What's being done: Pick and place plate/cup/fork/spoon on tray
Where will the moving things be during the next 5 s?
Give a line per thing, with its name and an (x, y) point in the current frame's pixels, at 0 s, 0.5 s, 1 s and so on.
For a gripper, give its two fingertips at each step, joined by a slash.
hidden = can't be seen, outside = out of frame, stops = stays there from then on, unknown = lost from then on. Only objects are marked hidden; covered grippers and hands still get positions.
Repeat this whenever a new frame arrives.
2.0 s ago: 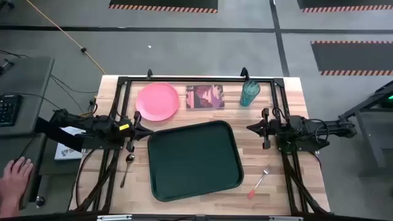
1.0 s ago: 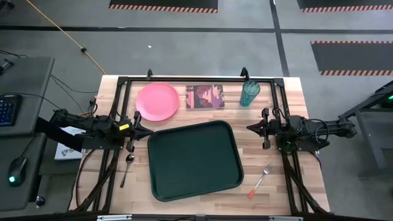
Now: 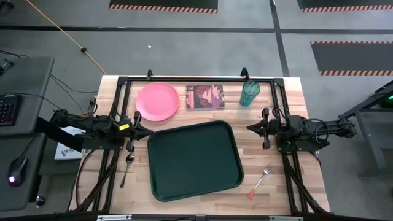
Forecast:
robot's right gripper: (247, 127)/(247, 127) (247, 127)/(247, 127) (247, 127)/(247, 127) (247, 127)/(247, 127) (247, 127)/(247, 127) (247, 127)/(247, 127) (247, 127)/(247, 127) (247, 127)/(247, 127) (247, 127)/(247, 127) (282, 86)/(282, 86) (278, 79)/(278, 79)

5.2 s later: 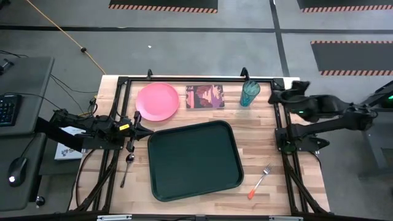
teal plastic cup: (249, 93) (249, 93) (249, 93) (248, 88) (244, 87) (236, 104) (229, 121) (224, 131) stops
robot's left gripper: (154, 133)/(154, 133) (154, 133)/(154, 133) (154, 133)/(154, 133) (154, 133)/(154, 133) (154, 133)/(154, 133) (154, 133)/(154, 133) (154, 133)/(154, 133) (154, 133)/(154, 133) (154, 133)/(154, 133) (150, 127)/(150, 127) (152, 110)/(153, 111)
robot's right gripper: (271, 87)/(273, 87) (258, 87)/(266, 91) (252, 88)/(261, 91) (256, 89)/(259, 89) (244, 90)/(244, 90) (229, 121)/(229, 121) (225, 122)/(225, 122) (224, 124)/(226, 121) (222, 114)/(226, 106) (237, 97)/(245, 90) (248, 100)/(256, 97)

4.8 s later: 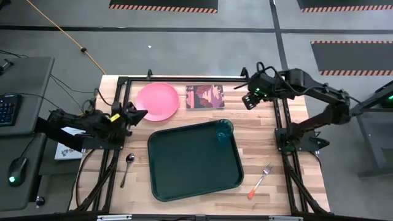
pink plate: (157, 101) (157, 101) (157, 101) (157, 101) (158, 100) (163, 98) (175, 114) (185, 155) (185, 159) stops
robot's left gripper: (148, 111)/(148, 111) (153, 112)/(157, 118) (161, 114)/(164, 123) (161, 112)/(165, 121) (160, 111)/(161, 114) (164, 104)/(164, 104) (167, 129)/(167, 129) (173, 169)/(173, 169) (174, 175)/(174, 176) (178, 174)/(176, 180) (161, 164)/(160, 173)
robot's right gripper: (250, 97)/(258, 92) (242, 103)/(249, 101) (242, 100)/(249, 98) (242, 99)/(250, 97) (241, 99)/(249, 97) (239, 98)/(247, 96) stops

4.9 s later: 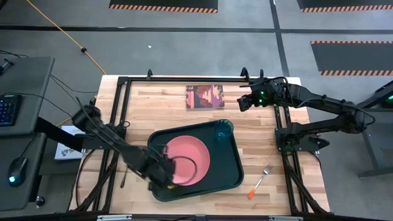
fork with orange handle: (260, 181) (260, 181) (260, 181) (260, 181) (260, 181) (260, 181) (260, 181) (260, 181) (259, 181) (256, 181) (271, 171)
robot's left gripper: (166, 163)/(165, 173) (159, 166)/(159, 167) (158, 156)/(158, 156) (157, 158)/(157, 158) (162, 158)/(162, 158) (160, 132)/(160, 132) (156, 99)/(156, 99) (157, 98)/(157, 98) (157, 101)/(157, 101) (157, 101)/(157, 101) (158, 98)/(158, 98)
robot's right gripper: (237, 100)/(244, 97) (237, 100)/(244, 97) (237, 98)/(244, 95) (236, 97)/(243, 94) (235, 96)/(242, 93) (252, 125)/(259, 123) (259, 169)/(269, 168) (258, 183)/(268, 183) (257, 181)/(265, 181) (258, 179)/(260, 179) (270, 170)/(270, 170)

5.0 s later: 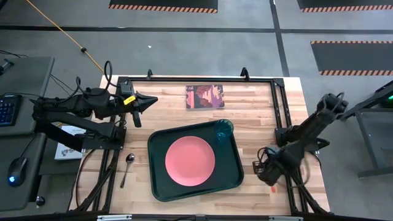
fork with orange handle: (271, 171) (239, 142) (215, 130) (203, 125) (202, 117) (197, 109) (193, 112) (196, 118) (198, 123) (192, 132) (185, 141)
robot's left gripper: (158, 98)/(158, 98) (169, 101)/(170, 105) (203, 133)/(203, 141) (207, 129)/(208, 137) (209, 124)/(209, 124) (203, 114)/(203, 114) (199, 122)/(199, 122) (201, 128)/(201, 128) (204, 130)/(204, 130) (187, 101)/(188, 107) (191, 116)/(191, 124)
robot's right gripper: (270, 170)/(270, 170) (244, 141)/(244, 141) (204, 123)/(204, 123) (201, 124)/(201, 124) (202, 116)/(202, 116) (203, 114)/(206, 111) (200, 106)/(205, 99) (198, 104)/(201, 96) (197, 104)/(198, 103) (209, 107)/(209, 107) (194, 124)/(194, 124)

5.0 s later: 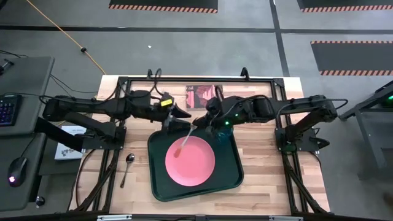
fork with orange handle: (185, 141) (180, 136) (176, 131) (171, 133) (167, 146) (163, 160) (165, 164) (168, 163) (163, 162) stops
robot's left gripper: (191, 116)/(191, 124) (195, 128)/(194, 134) (194, 128)/(194, 128) (171, 124)/(171, 124) (162, 144)/(162, 144) (162, 153)/(162, 153) (165, 153)/(165, 153) (169, 151)/(169, 151) (164, 150)/(165, 150) (164, 149)/(165, 149) (160, 151)/(165, 150)
robot's right gripper: (194, 124)/(194, 124) (191, 128)/(191, 128) (192, 127)/(192, 126) (211, 117)/(215, 111) (216, 127)/(220, 121) (215, 127)/(219, 121) (214, 126)/(219, 120) (214, 125)/(218, 119) stops

